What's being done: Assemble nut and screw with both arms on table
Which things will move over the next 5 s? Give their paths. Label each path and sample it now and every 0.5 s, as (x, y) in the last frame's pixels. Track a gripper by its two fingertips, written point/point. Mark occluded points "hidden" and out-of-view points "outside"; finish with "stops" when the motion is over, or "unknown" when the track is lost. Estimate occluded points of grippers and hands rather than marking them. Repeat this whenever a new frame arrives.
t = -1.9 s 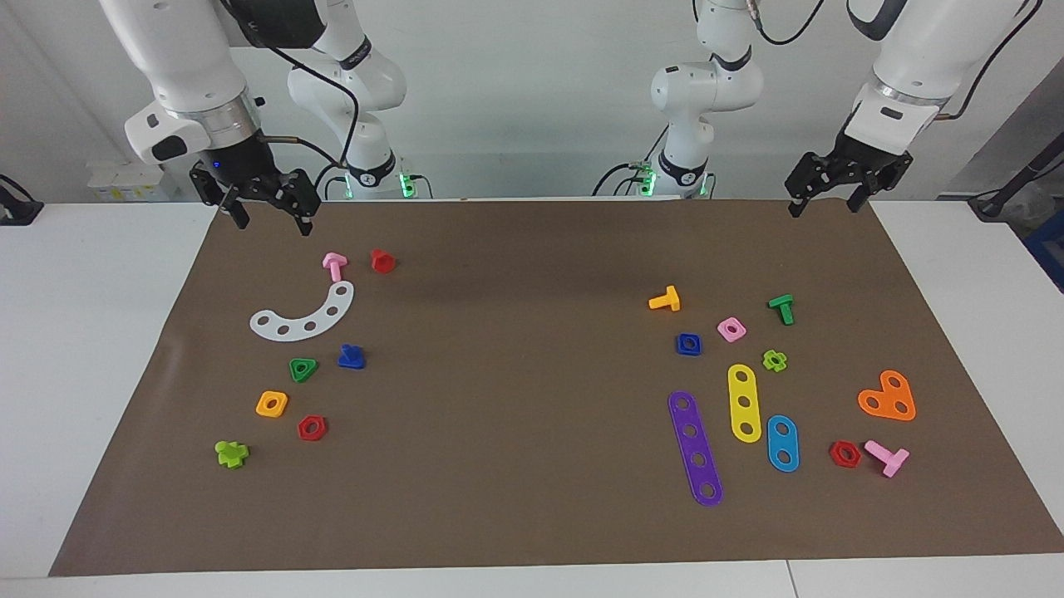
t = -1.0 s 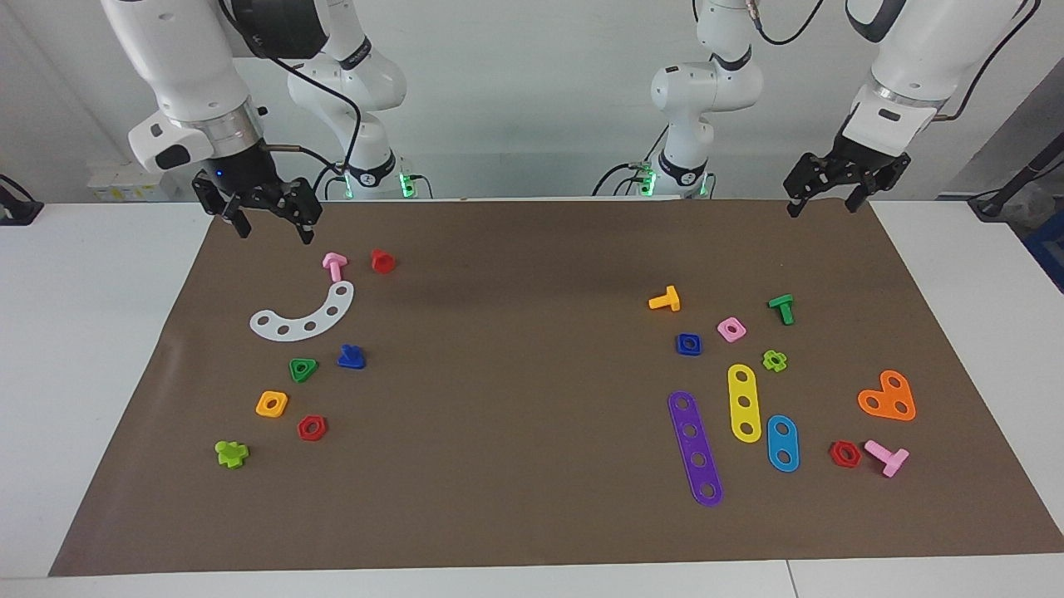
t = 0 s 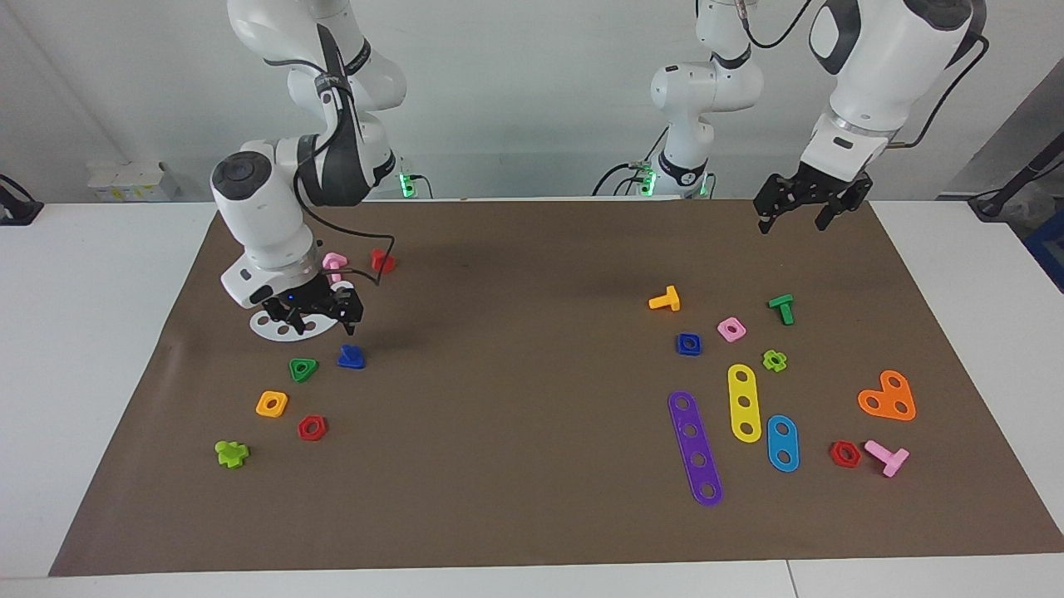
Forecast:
blue triangular-head screw: (351, 357) (351, 357) (352, 357) (360, 357) (390, 354) (471, 343) (517, 342) (525, 344) stops
blue square nut: (688, 344) (688, 344) (688, 344) (688, 344) (689, 344) (692, 345) (694, 345) (666, 338) (598, 319) (544, 311) (529, 321)
robot's left gripper: (767, 229)/(821, 225) (728, 272)/(776, 270) (697, 318)/(739, 316) (675, 339)/(714, 343) (676, 342)/(714, 349) (675, 351)/(708, 358) (682, 347)/(704, 352) (675, 349)/(697, 351) (579, 326)/(601, 324) (535, 321)/(556, 318) (515, 331)/(537, 328)
robot's right gripper: (304, 331)/(349, 331) (330, 353)/(370, 352) (336, 354)/(371, 353) (349, 356)/(359, 355) (386, 350)/(396, 350) (481, 334)/(490, 334) (518, 336)/(528, 337) (483, 335)/(527, 342) (361, 324)/(410, 333) (273, 280)/(324, 290) (258, 243)/(315, 250)

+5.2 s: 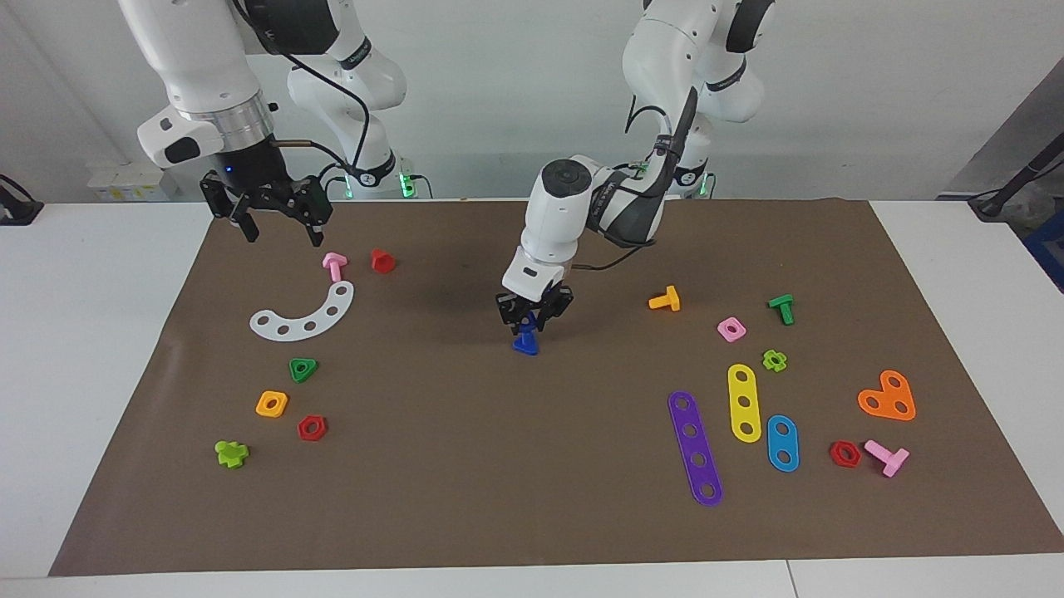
robot's left gripper: (515, 333)/(537, 330) (515, 336)/(536, 333) (515, 336)/(536, 332) (512, 337)/(534, 333) (514, 339)/(536, 335) (520, 342)/(541, 338) (522, 342)/(543, 339) (513, 344)/(556, 337) (605, 338)/(654, 331) (768, 324)/(819, 322) (817, 281)/(870, 277)

